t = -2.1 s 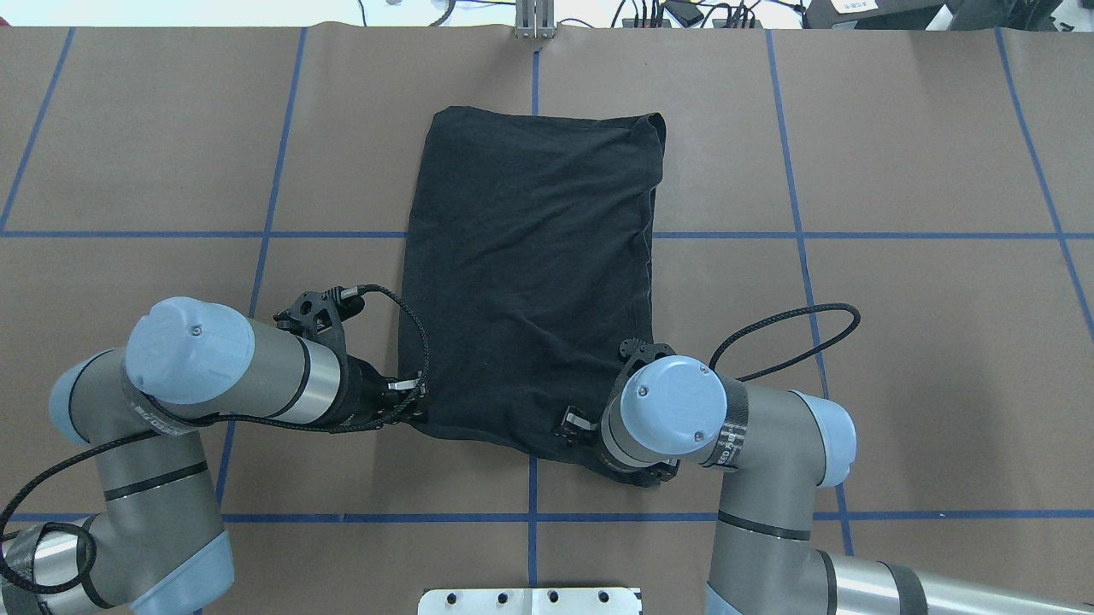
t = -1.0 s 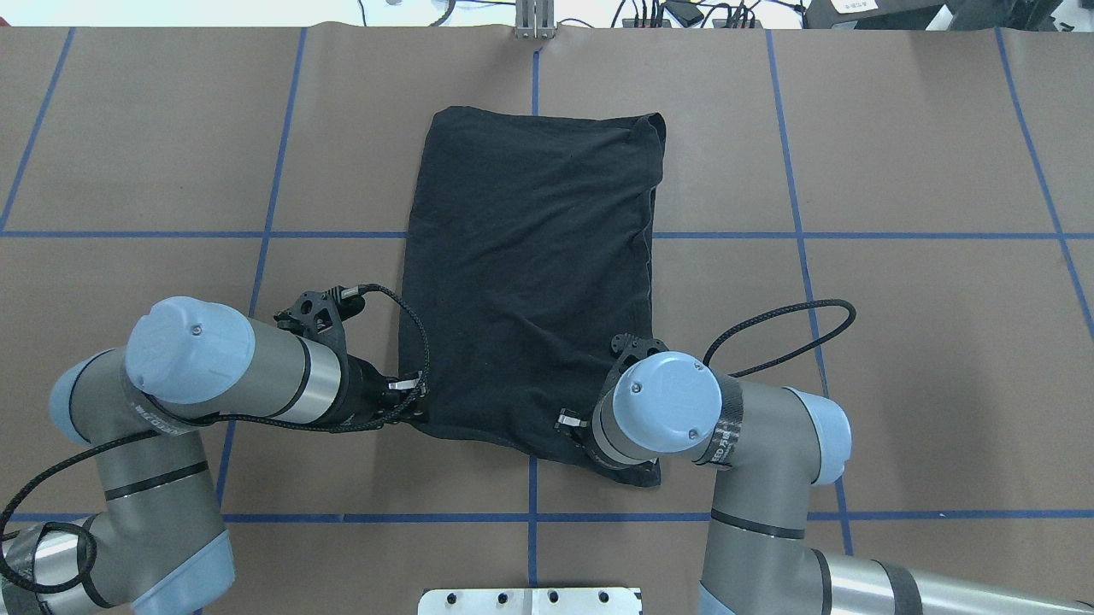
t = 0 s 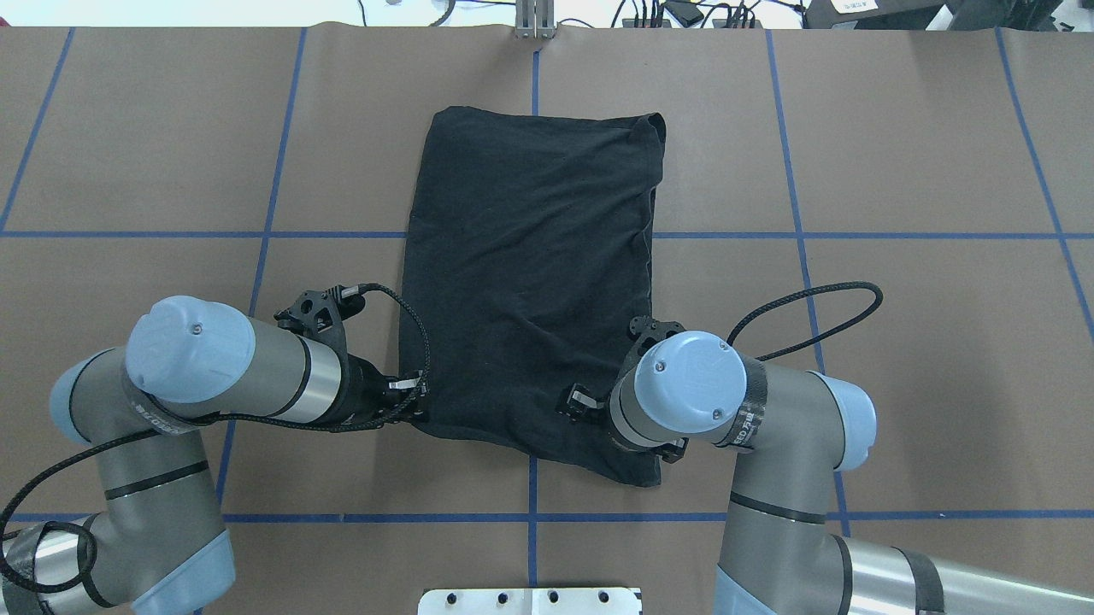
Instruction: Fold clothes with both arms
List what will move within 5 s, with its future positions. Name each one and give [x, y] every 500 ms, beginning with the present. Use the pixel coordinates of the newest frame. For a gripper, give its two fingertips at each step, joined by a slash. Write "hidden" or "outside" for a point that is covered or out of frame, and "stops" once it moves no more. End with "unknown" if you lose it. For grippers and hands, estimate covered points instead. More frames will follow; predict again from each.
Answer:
black shirt: [533, 287] [533, 287] [533, 287] [533, 287] [533, 287] [533, 287] [533, 287] [533, 287] [534, 305] [535, 350] [535, 405]
robot's left gripper: [422, 414]/[426, 413] [424, 414]/[427, 413] [425, 414]/[428, 412] [424, 413]/[428, 411] [424, 411]/[427, 409] [424, 410]/[427, 409] [424, 410]/[427, 409] [424, 409]/[427, 408] [417, 410]/[421, 408] [409, 467]/[413, 465] [424, 555]/[429, 553]
robot's right gripper: [583, 419]/[644, 447] [597, 422]/[657, 449] [596, 436]/[657, 463] [595, 441]/[651, 465] [599, 447]/[641, 465] [596, 448]/[637, 466] [603, 451]/[626, 461] [610, 449]/[612, 450] [611, 471]/[613, 472] [647, 523]/[649, 524] [666, 551]/[669, 552]

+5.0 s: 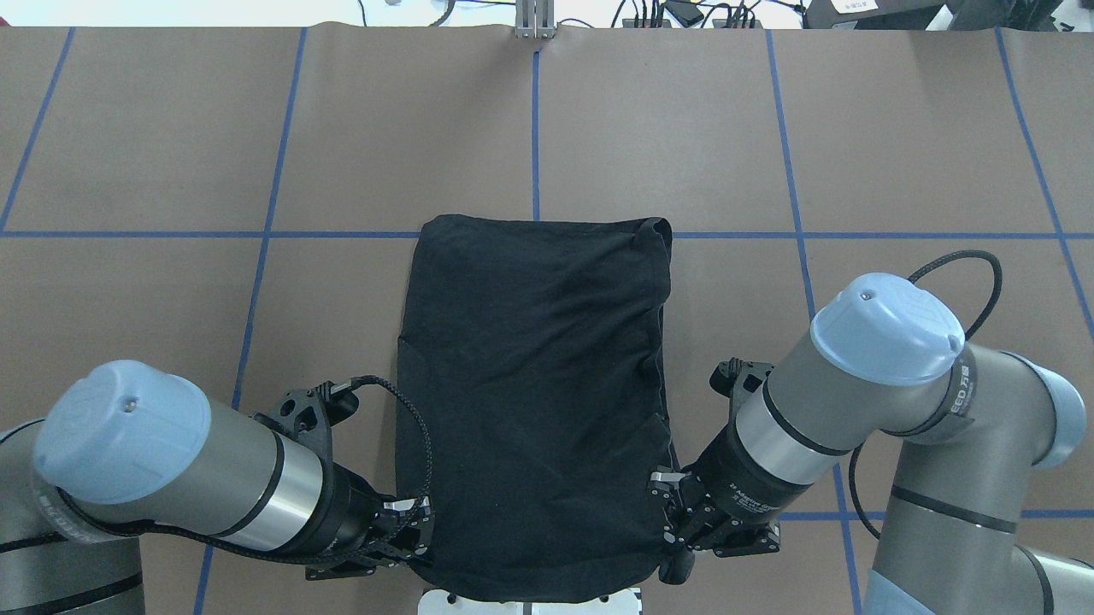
black shirt: [535, 407] [533, 386] [530, 367] [527, 351] [524, 335] [524, 322] [526, 310] [528, 298] [528, 290] stops
robot's left gripper: [424, 551]/[429, 549] [411, 475]/[416, 473] [434, 365]/[438, 362] [418, 297]/[421, 294] [415, 260]/[418, 257] [416, 246]/[419, 243] [420, 221]/[423, 218] [443, 203]/[445, 201] [444, 199]/[453, 188] [413, 199]/[453, 154] [392, 194]/[434, 152]
robot's right gripper: [666, 553]/[669, 555] [676, 479]/[679, 481] [654, 369]/[656, 371] [625, 280]/[627, 282] [616, 241]/[618, 243] [615, 225]/[617, 227] [634, 216]/[636, 218] [621, 207]/[623, 208] [617, 200]/[625, 208] [631, 164]/[674, 204] [589, 170]/[641, 210]

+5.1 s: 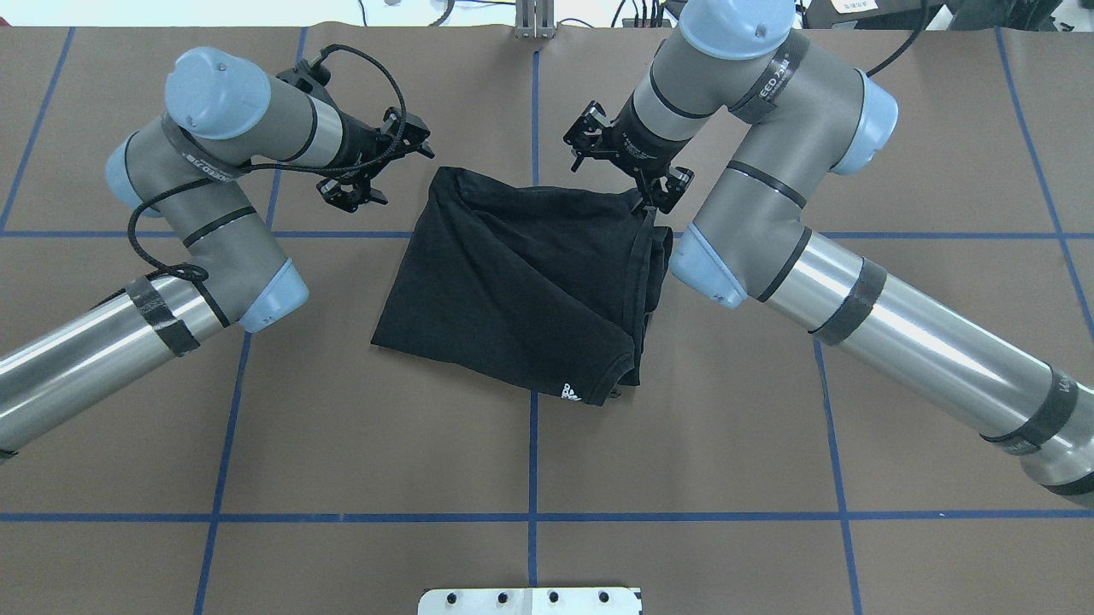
robot's left gripper: [385, 198]/[427, 156] [348, 220]/[391, 179] stops
robot's right gripper: [579, 170]/[633, 209] [535, 194]/[599, 230] [522, 300]/[593, 301] [522, 329]/[580, 314] [495, 334]/[544, 314] [501, 338]/[543, 321] [527, 322]/[534, 319] [546, 314]/[546, 314] [561, 293]/[561, 293] stops

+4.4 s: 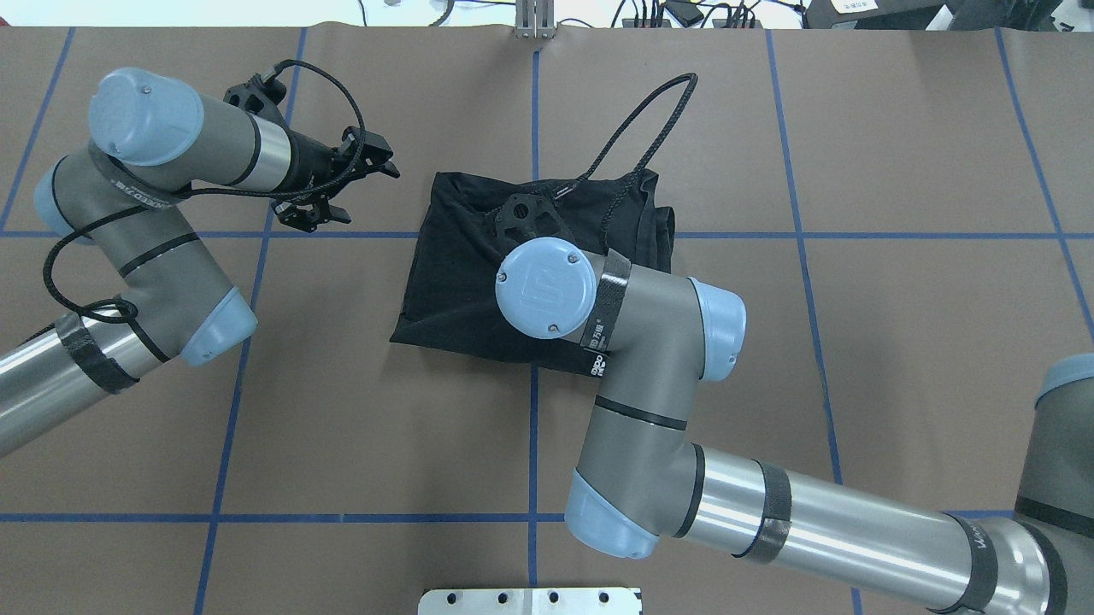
robot's left gripper: [349, 215]/[394, 174] [348, 215]/[393, 174] [347, 216]/[392, 175] [348, 216]/[392, 175] [349, 216]/[394, 175] [331, 213]/[379, 178] [192, 213]/[249, 201] [52, 186]/[114, 186] outside outside outside
robot's right gripper: [562, 288]/[562, 288] [563, 286]/[563, 286] [562, 285]/[562, 285] [573, 286]/[573, 286] [564, 288]/[596, 275] [583, 240]/[653, 218] [710, 161]/[783, 141] [888, 119]/[963, 99] [1031, 119]/outside outside outside

